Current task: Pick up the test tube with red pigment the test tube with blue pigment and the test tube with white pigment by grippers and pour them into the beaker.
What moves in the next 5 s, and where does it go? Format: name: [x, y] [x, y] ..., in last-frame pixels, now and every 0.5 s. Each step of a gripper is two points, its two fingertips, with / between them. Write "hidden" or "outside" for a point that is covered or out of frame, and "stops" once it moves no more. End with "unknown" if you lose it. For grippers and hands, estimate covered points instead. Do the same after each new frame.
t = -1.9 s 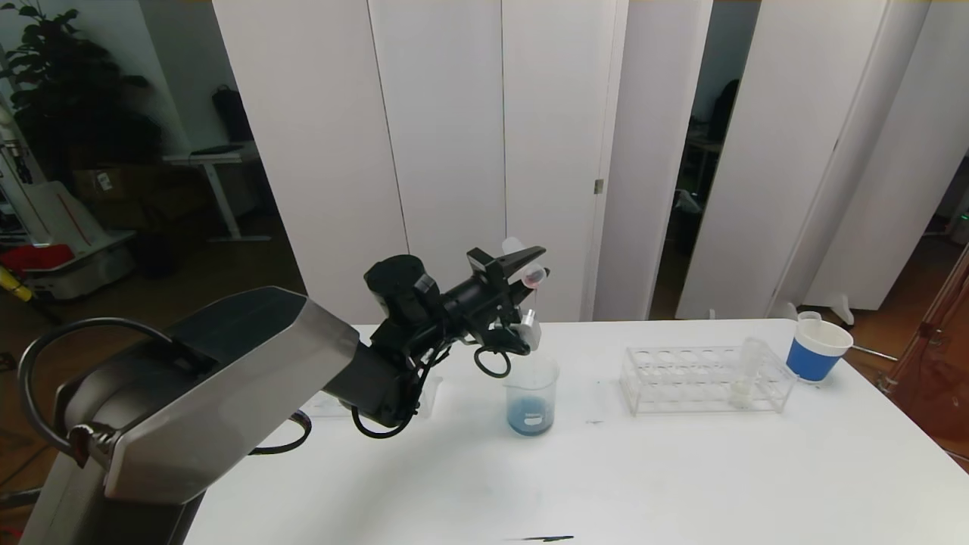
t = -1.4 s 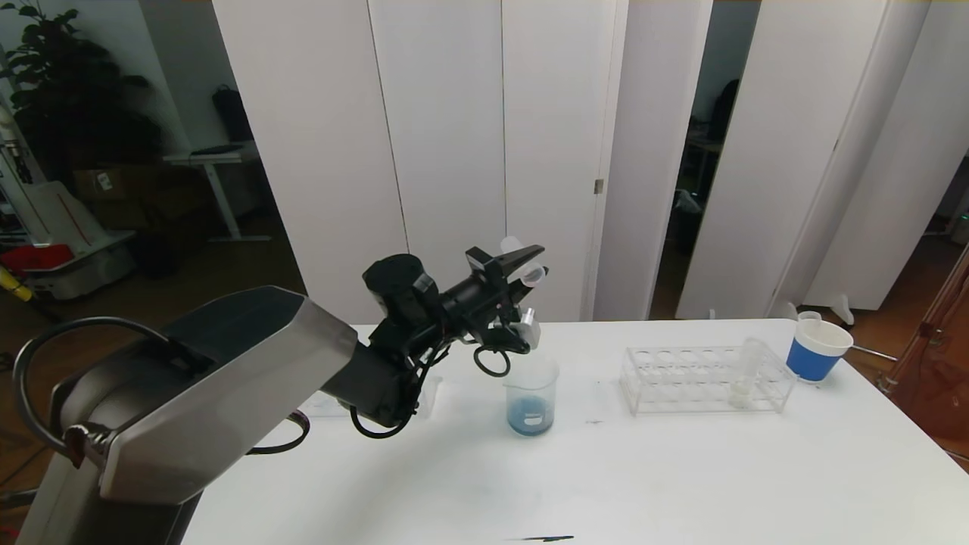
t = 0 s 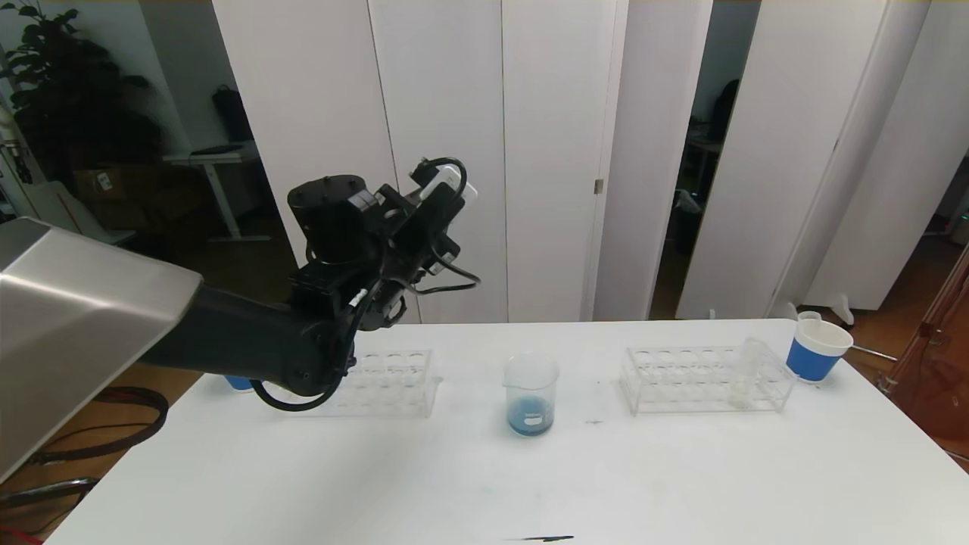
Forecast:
test tube with red pigment: hidden [360, 285] [338, 304] [281, 308] [187, 280] [165, 277] [178, 300] [174, 306] [188, 320] [202, 331] [212, 340]
robot's left gripper: [427, 182]/[445, 199] [383, 230]/[406, 239] [344, 272]/[368, 275] [293, 289]/[318, 290] [175, 248]/[204, 248] [148, 243]/[177, 242] [167, 282]/[190, 275] [155, 287]/[175, 278] [171, 306]/[190, 296] [189, 313]/[207, 304] [199, 322]/[217, 313]

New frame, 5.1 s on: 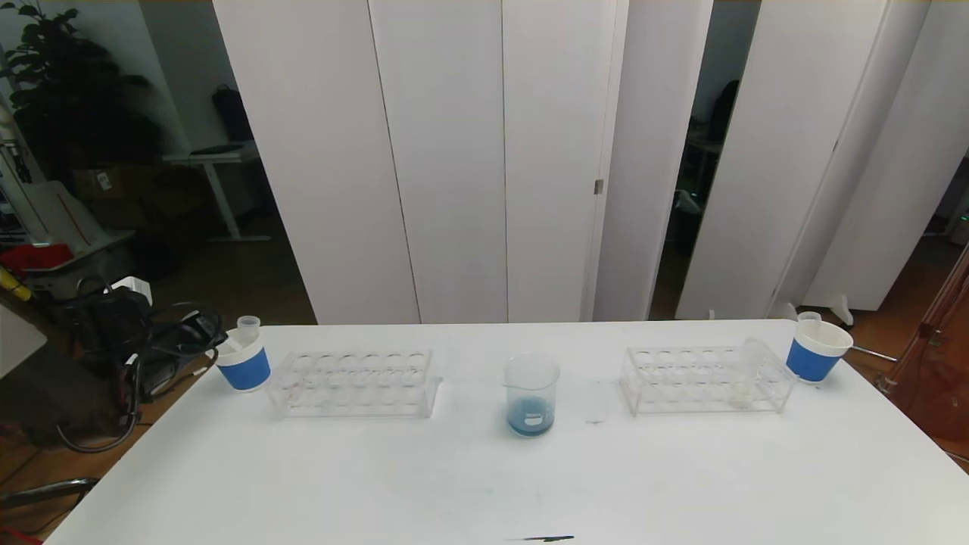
robot's left gripper: [200, 324]/[218, 315] [208, 326]/[226, 317] [195, 336]/[251, 312] [162, 302]/[226, 280] [99, 280]/[183, 257] [37, 374]/[151, 367] outside outside outside outside outside

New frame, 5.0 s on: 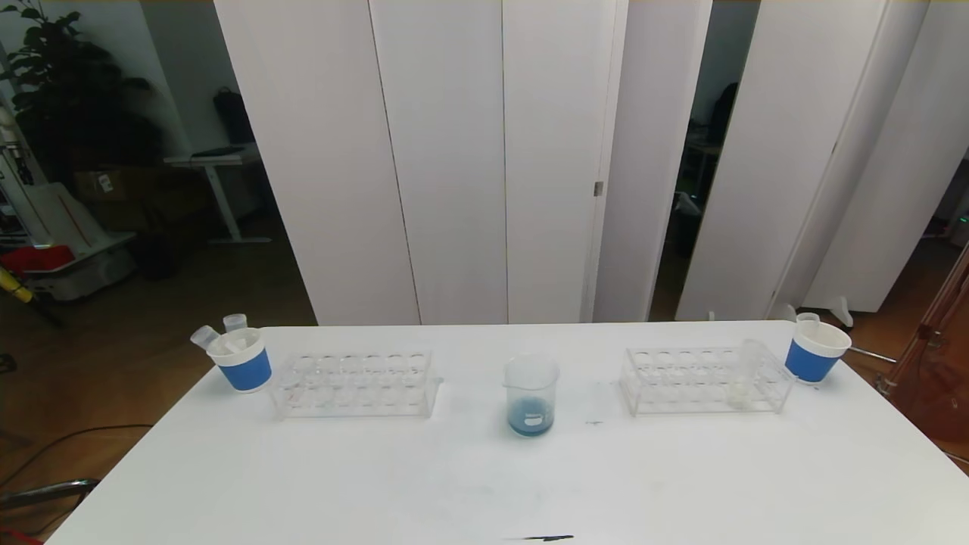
robot's right gripper: outside outside outside outside [924, 186]/outside [799, 278]/[882, 283] [775, 348]/[854, 354] [754, 368]/[827, 369] [727, 359]/[793, 360] [716, 355]/[779, 355] [735, 356]/[757, 356]

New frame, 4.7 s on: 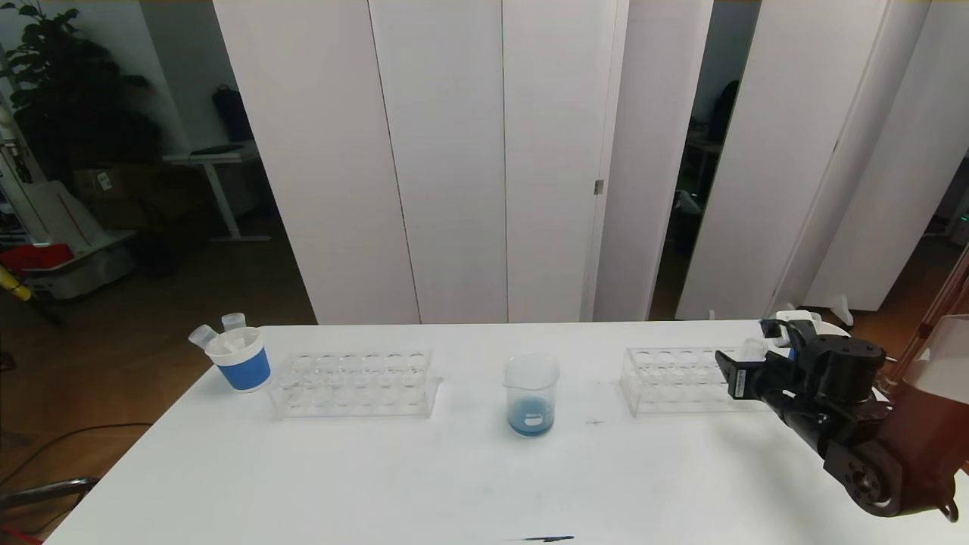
test tube with white pigment: [746, 374] [746, 374] [745, 341] [744, 306] [743, 271] [693, 230] [643, 199] [603, 231] [573, 254] [545, 278] [538, 292]
robot's right gripper: [724, 355]/[775, 355] [736, 356]/[756, 356] [736, 354]/[756, 354] [743, 326]/[764, 326] [739, 262]/[759, 263] [705, 181]/[724, 181] [635, 178]/[648, 173] [591, 226]/[602, 213] [561, 244]/[571, 227] [532, 281]/[539, 262] [530, 289]/[534, 268]

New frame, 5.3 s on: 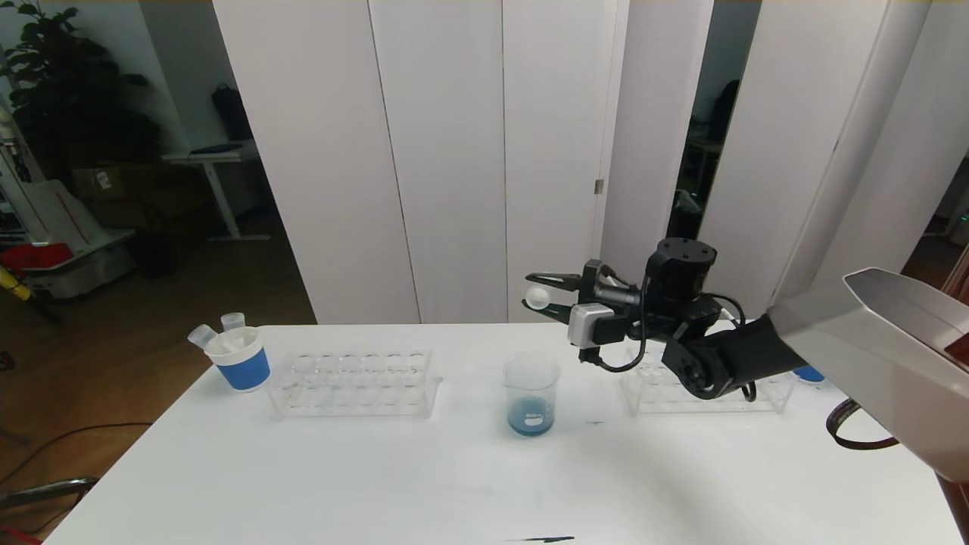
test tube with white pigment: [539, 297] [539, 298] [538, 299] [536, 297] [535, 291] [534, 286] [532, 281] [530, 275] [553, 234] [638, 192] [753, 213]
robot's right gripper: [529, 295]/[533, 274] [524, 305]/[526, 285] [527, 306]/[529, 287] [526, 302]/[527, 284] [525, 298]/[526, 281] [523, 293]/[524, 277] [521, 290]/[523, 274] [518, 285]/[520, 268] [538, 226]/[546, 207] [632, 163]/[655, 154] [743, 194]/[769, 196]

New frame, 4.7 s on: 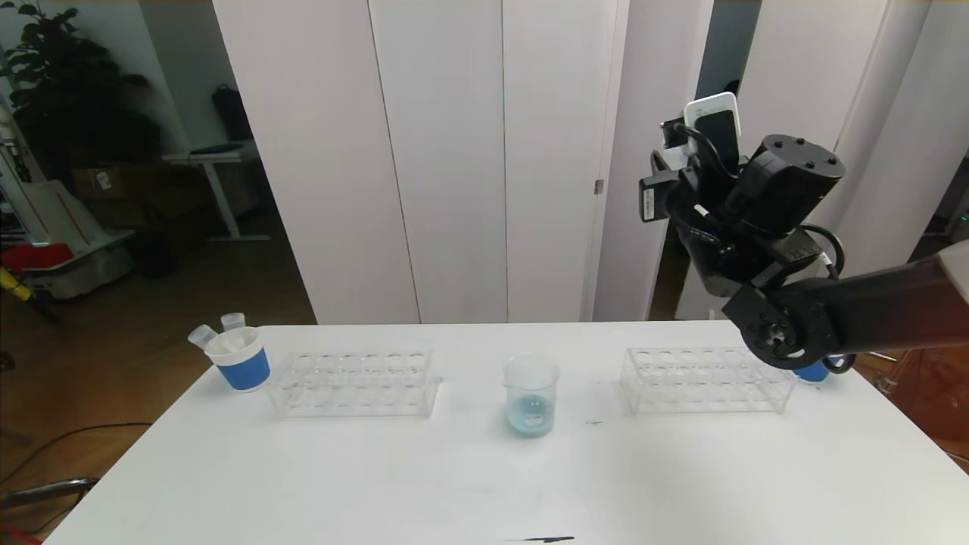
test tube with white pigment: [674, 179] [793, 230] [920, 246] [937, 269] [912, 283] [870, 306] [838, 327] [836, 328] [833, 335] [831, 342] [831, 344]
robot's right gripper: [668, 157]/[693, 153] [793, 213]/[820, 217] [958, 220]/outside [967, 252]/outside [923, 264]/[943, 278] [877, 293]/[895, 306] [843, 310]/[861, 322] [842, 311]/[859, 323] [822, 299]/[878, 336] [832, 284]/[891, 322] [894, 224]/outside

